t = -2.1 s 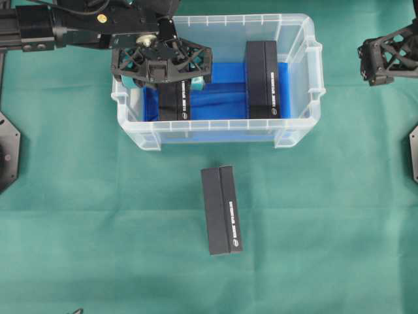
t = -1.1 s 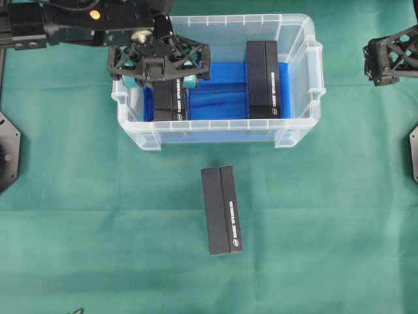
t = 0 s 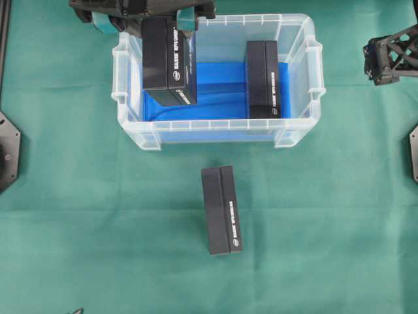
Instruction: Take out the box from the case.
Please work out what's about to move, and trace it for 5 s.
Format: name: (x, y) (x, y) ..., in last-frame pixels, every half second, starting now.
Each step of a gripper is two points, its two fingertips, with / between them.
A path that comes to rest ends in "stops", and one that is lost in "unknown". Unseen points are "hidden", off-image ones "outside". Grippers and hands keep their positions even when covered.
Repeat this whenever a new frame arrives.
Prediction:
black cardboard box: (168, 46) (168, 46) (168, 44) (168, 91) (166, 144) (158, 206) (154, 214) (151, 217) (148, 214) stops
robot's left gripper: (147, 25)/(186, 25) (146, 26)/(185, 25) (145, 25)/(184, 25) (146, 51)/(185, 53) (145, 131)/(185, 134) (133, 195)/(175, 196) (138, 205)/(174, 206) (133, 212)/(164, 212) (137, 208)/(166, 211) (118, 205)/(165, 208) (129, 206)/(176, 207)

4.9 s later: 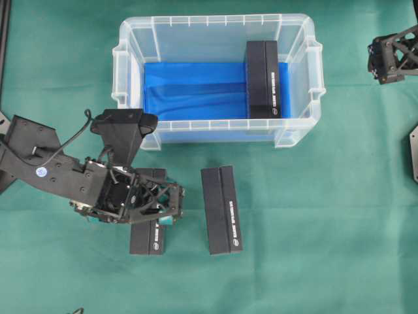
robot's left gripper: (123, 205)/(170, 206) (131, 198)/(182, 198) (123, 191)/(178, 191) (71, 198)/(126, 203) (22, 189)/(74, 192) (21, 133)/(71, 133) (12, 81)/(64, 85) (11, 77)/(63, 80) (12, 77)/(63, 79) (17, 75)/(68, 78) (22, 73)/(72, 77)
robot's right gripper: (369, 60)/(417, 57) (369, 60)/(417, 57) (369, 60)/(417, 57) (369, 60)/(417, 57) (369, 60)/(417, 57) (369, 60)/(416, 58) (368, 60)/(416, 58) (367, 61)/(414, 59) (337, 54)/(384, 56) (259, 40)/(305, 41) (247, 55)/(295, 54)

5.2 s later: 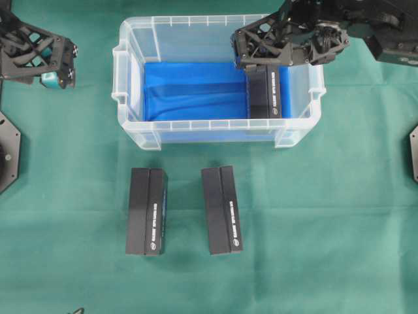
black cardboard box: (263, 82) (263, 82) (263, 82) (263, 82) (263, 82) (262, 82) (262, 82) (262, 82) (263, 81) (263, 79) (268, 70)
robot's left gripper: (22, 73)/(72, 77) (22, 73)/(72, 77) (22, 74)/(72, 77) (22, 74)/(72, 77) (22, 74)/(72, 78) (23, 77)/(73, 82) (24, 79)/(73, 84) stops
robot's right gripper: (247, 56)/(295, 55) (246, 57)/(294, 57) (246, 58)/(294, 58) (245, 60)/(292, 61) (242, 67)/(288, 67) (241, 80)/(285, 81) (236, 82)/(279, 83) (237, 80)/(280, 82) (240, 79)/(281, 82) (248, 80)/(280, 81) (252, 61)/(287, 62)

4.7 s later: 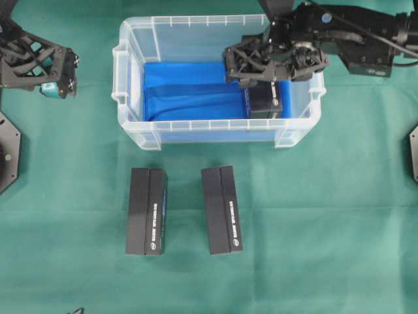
black cardboard box: (263, 77) (272, 65) (275, 53) (278, 49) (279, 53) (288, 76) (297, 100) (296, 135) (295, 170) (289, 193) (283, 206)
robot's right gripper: (245, 72)/(278, 72) (255, 52)/(291, 54) (256, 38)/(296, 40) (257, 34)/(298, 36) (257, 34)/(298, 36) (257, 40)/(297, 40) (276, 90)/(318, 85) (277, 137)/(321, 132) (282, 163)/(326, 161) (272, 179)/(313, 175) (264, 196)/(300, 195)

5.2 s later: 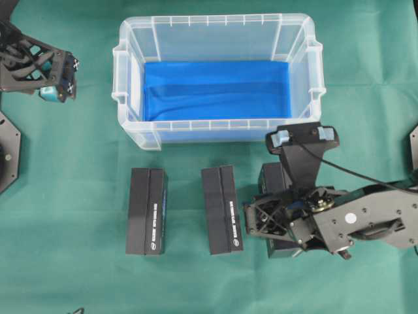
robot's left gripper: (24, 83)/(73, 89) (22, 83)/(72, 89) (22, 84)/(72, 90) (22, 84)/(72, 90) (22, 84)/(72, 90) (22, 84)/(72, 90) (21, 86)/(71, 91) (14, 87)/(63, 92) (20, 87)/(69, 91) stops
robot's right gripper: (269, 203)/(303, 203) (266, 205)/(300, 206) (266, 199)/(313, 200) (271, 194)/(317, 195) (289, 174)/(343, 173) (296, 168)/(352, 168) (357, 151)/(412, 151) (381, 144)/outside (375, 99)/outside (367, 35)/(417, 37) (359, 37)/(408, 39)

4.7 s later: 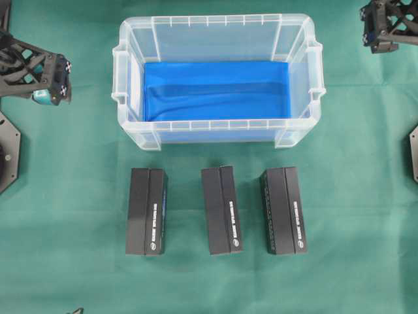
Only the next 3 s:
robot's left gripper: (20, 87)/(69, 91) (21, 88)/(69, 92) (20, 90)/(69, 92) (19, 90)/(68, 92) (19, 87)/(68, 88) (16, 79)/(66, 79) (16, 79)/(65, 79)
robot's right gripper: (365, 30)/(414, 31) (358, 40)/(407, 42) (359, 40)/(407, 42) (358, 40)/(407, 42) (359, 40)/(407, 42) (358, 41)/(407, 43) (357, 46)/(406, 48)

